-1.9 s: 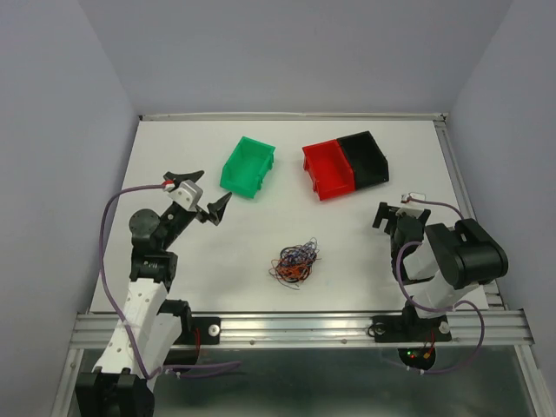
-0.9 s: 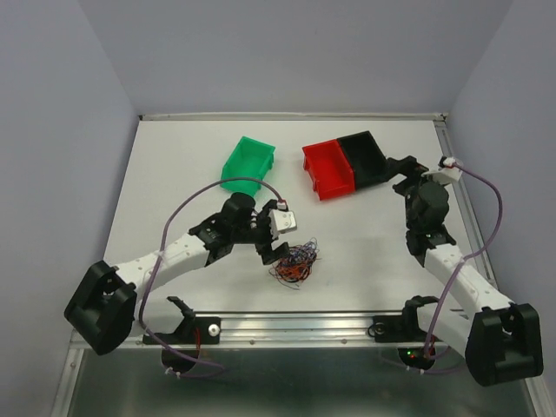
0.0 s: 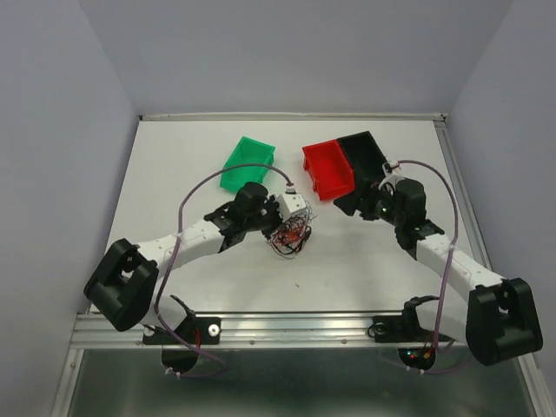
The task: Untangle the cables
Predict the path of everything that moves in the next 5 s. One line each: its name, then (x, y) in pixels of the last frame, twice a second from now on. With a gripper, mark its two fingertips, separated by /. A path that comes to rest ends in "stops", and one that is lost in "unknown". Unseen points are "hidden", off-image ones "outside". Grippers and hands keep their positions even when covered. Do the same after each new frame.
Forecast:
tangled multicolored cable bundle: (291, 232) (307, 209) (300, 206) (306, 185) (306, 187) (272, 194) (264, 210) (272, 211) (271, 208) (255, 189) (238, 170)
thin dark cable: (293, 228) (307, 207) (299, 202) (294, 181) (293, 184) (273, 190) (270, 202) (275, 205) (274, 202) (258, 184) (242, 166)
robot's left gripper: (287, 223)/(287, 223) (305, 201)/(305, 201) (291, 191)/(291, 191) (272, 175)/(272, 175) (261, 170)/(261, 170) (251, 171)/(251, 171) (260, 182)/(260, 182) (266, 187)/(266, 187) (267, 191)/(267, 191) (226, 152)/(226, 152) (193, 143)/(193, 143)
robot's right gripper: (333, 201)/(350, 204) (314, 207)/(325, 202) (316, 203)/(316, 203) (338, 189)/(339, 188) (370, 187)/(370, 188) (394, 186)/(404, 192) (330, 205)/(350, 202) (289, 232)/(304, 218) (278, 216)/(286, 211) (306, 195)/(306, 195) (341, 173)/(341, 173)

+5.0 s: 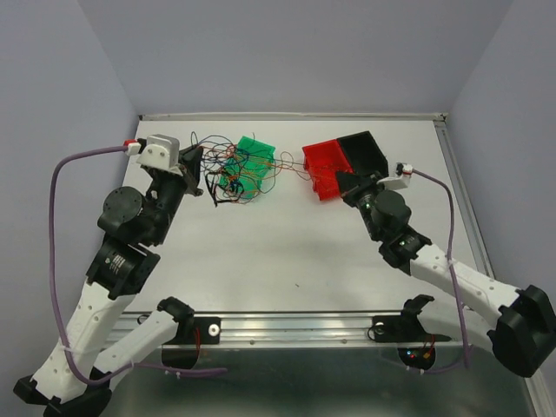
tangled multicolored cable bundle: (238, 170) (284, 222) (311, 253) (311, 253) (311, 253) (311, 253) (308, 251) (301, 253) (287, 245) (279, 244) (280, 243)
thin dark cable: (242, 166) (281, 207) (304, 232) (304, 232) (304, 232) (304, 232) (303, 223) (297, 212) (282, 187) (277, 180) (261, 166)
robot's left gripper: (193, 143)/(193, 143) (214, 156)/(220, 162) (250, 158)/(266, 189) (297, 214)/(305, 239) (296, 182)/(311, 202) (308, 193)/(310, 195) (309, 184)/(309, 184) (302, 160)/(302, 160) (282, 118)/(282, 118) (267, 114)/(267, 114) (285, 116)/(285, 116)
robot's right gripper: (341, 173)/(341, 173) (380, 178)/(397, 189) (354, 188)/(377, 193) (356, 186)/(380, 192) (368, 180)/(391, 189) (370, 180)/(393, 189) (359, 184)/(382, 191) (324, 200)/(344, 194) (310, 214)/(320, 210) (295, 234)/(302, 213) (276, 234)/(281, 227)

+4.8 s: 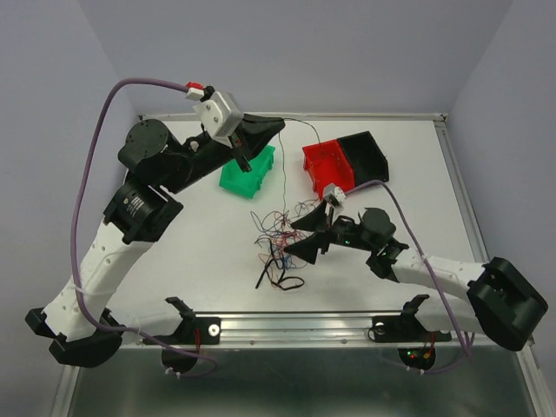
tangled multicolored cable bundle: (281, 243) (279, 242) (286, 236) (300, 226) (335, 225) (360, 225) (344, 229) (319, 231) (326, 229) (332, 228) (334, 228)
thin dark cable: (284, 180) (228, 145) (200, 133) (193, 137) (193, 144) (186, 158) (216, 177) (247, 200) (248, 198) (240, 191) (236, 184)
robot's left gripper: (284, 121)/(284, 121) (215, 50)/(215, 50) (81, 63)/(81, 63) (102, 71)/(102, 71) (87, 95)/(87, 95) (58, 112)/(58, 112) (138, 111)/(138, 111) (245, 144)/(245, 144) (226, 139)/(226, 139) (210, 128)/(210, 128) (208, 126)/(208, 126)
robot's right gripper: (283, 246)/(290, 224) (277, 232)/(280, 229) (292, 204)/(292, 204) (313, 209)/(320, 210) (355, 215)/(357, 217) (383, 223)/(383, 223) (359, 217)/(381, 225) (306, 237)/(324, 226) (282, 246)/(295, 228) (254, 262)/(263, 238) (240, 249)/(245, 238)

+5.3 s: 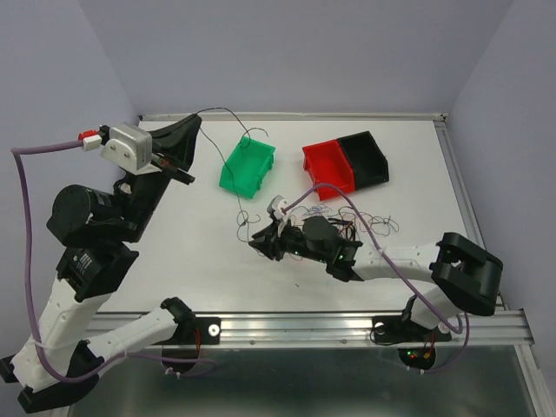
tangled multicolored cable bundle: (334, 228) (334, 228) (334, 228) (332, 228) (321, 231) (301, 236) (292, 229) (296, 232) (292, 236) (292, 236) (297, 242)
thin dark cable: (235, 178) (232, 171) (231, 169) (239, 166) (239, 162) (202, 166) (209, 171) (222, 166) (215, 157) (212, 155) (203, 142)
robot's left gripper: (204, 114)/(204, 114) (197, 103)/(197, 103) (198, 104)/(198, 104) (201, 99)/(201, 99) (146, 92)/(146, 92) (116, 117)/(116, 117) (142, 118)/(142, 118) (179, 116)/(179, 116) (161, 92)/(161, 92) (161, 88)/(161, 88) (138, 59)/(138, 59)
robot's right gripper: (248, 242)/(250, 238) (253, 249)/(262, 234) (244, 243)/(252, 231) (252, 235)/(252, 235) (330, 228)/(330, 228) (408, 222)/(408, 222) (428, 218)/(428, 218) (348, 210)/(378, 214) (273, 232)/(295, 218) (252, 228)/(270, 210) (266, 222)/(266, 222)

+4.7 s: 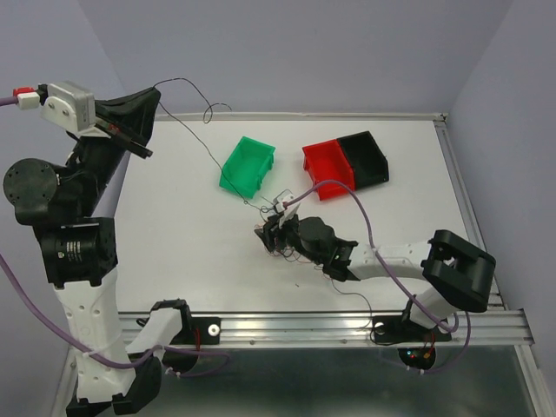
tangled multicolored cable bundle: (292, 236) (301, 246) (319, 256) (360, 258) (389, 258) (387, 252) (403, 235) (418, 227) (418, 231) stops
thin dark cable: (211, 154) (196, 132) (181, 116) (147, 122) (119, 120) (124, 113) (128, 111) (120, 105) (116, 110) (193, 123) (221, 124)
robot's left gripper: (158, 86)/(158, 86) (95, 11)/(95, 11) (62, 14)/(62, 14) (3, 36)/(3, 36) (17, 37)/(17, 37) (34, 39)/(34, 39) (30, 42)/(30, 42) outside (53, 60)/(53, 60) (162, 62)/(162, 62) (204, 88)/(204, 88)
robot's right gripper: (255, 228)/(267, 218) (298, 248)/(298, 248) (351, 243)/(351, 243) (403, 240)/(403, 240) (405, 225)/(405, 225) (419, 203)/(419, 203) (429, 181)/(429, 181) (463, 227)/(463, 227) (466, 206)/(466, 206) (448, 199)/(448, 199) (444, 196)/(444, 196)

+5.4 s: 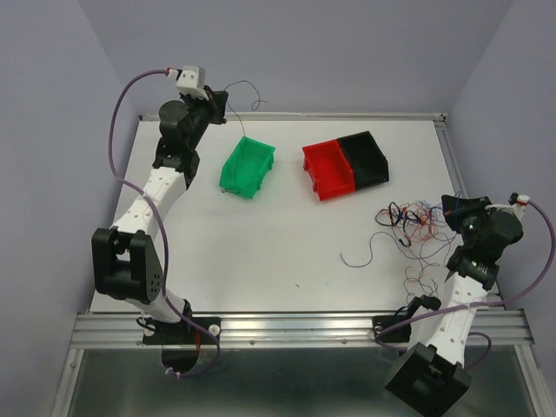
tangled multicolored cable bundle: (414, 230) (414, 230) (414, 230) (414, 230) (402, 232) (375, 234) (313, 242) (300, 246) (291, 245) (279, 243) (269, 246)
thin dark cable: (242, 133) (248, 130) (247, 145) (248, 162) (241, 160) (235, 159) stops
green plastic bin: (248, 167) (248, 167) (248, 167) (248, 167) (240, 164) (235, 162) stops
robot's left gripper: (225, 92)/(225, 92) (225, 83)/(225, 83) (232, 121)/(232, 121) (231, 147)/(231, 147) (231, 157)/(246, 167) (221, 115)/(249, 130) (256, 164)/(274, 189) (270, 192)/(279, 225) (283, 208)/(286, 220) (273, 188)/(273, 188) (129, 85)/(129, 85)
robot's right gripper: (443, 195)/(443, 195) (440, 198)/(440, 198) (439, 197)/(439, 197) (439, 196)/(439, 196) (416, 194)/(416, 194) (367, 183)/(367, 183) (296, 194)/(296, 194) (289, 207)/(289, 207) (277, 221)/(277, 221) (269, 224)/(275, 220) (272, 224)/(279, 220)

